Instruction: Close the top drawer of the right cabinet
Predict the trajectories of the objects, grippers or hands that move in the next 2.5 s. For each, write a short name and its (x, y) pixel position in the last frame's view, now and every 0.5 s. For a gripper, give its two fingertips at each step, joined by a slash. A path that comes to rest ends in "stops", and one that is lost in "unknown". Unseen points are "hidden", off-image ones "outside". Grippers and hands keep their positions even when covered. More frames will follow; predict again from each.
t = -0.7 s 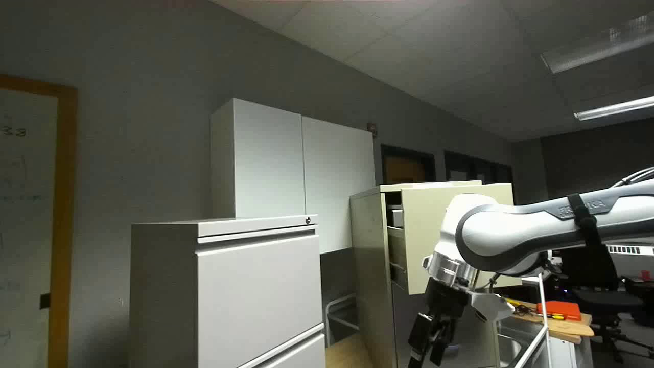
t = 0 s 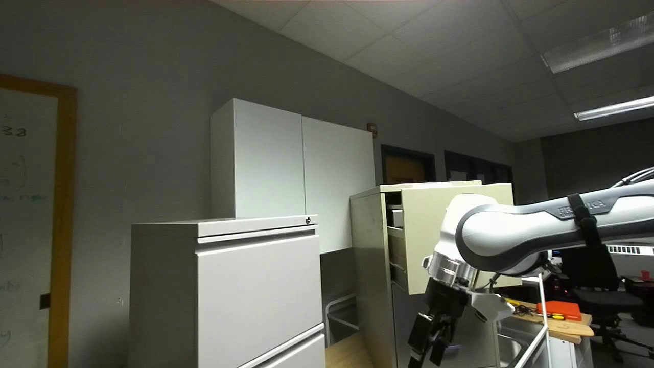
gripper: (435, 365)/outside (426, 357)/(405, 367) (409, 318)/(394, 325) (424, 287)/(423, 287) (439, 257)/(438, 257) (430, 234)/(430, 234)

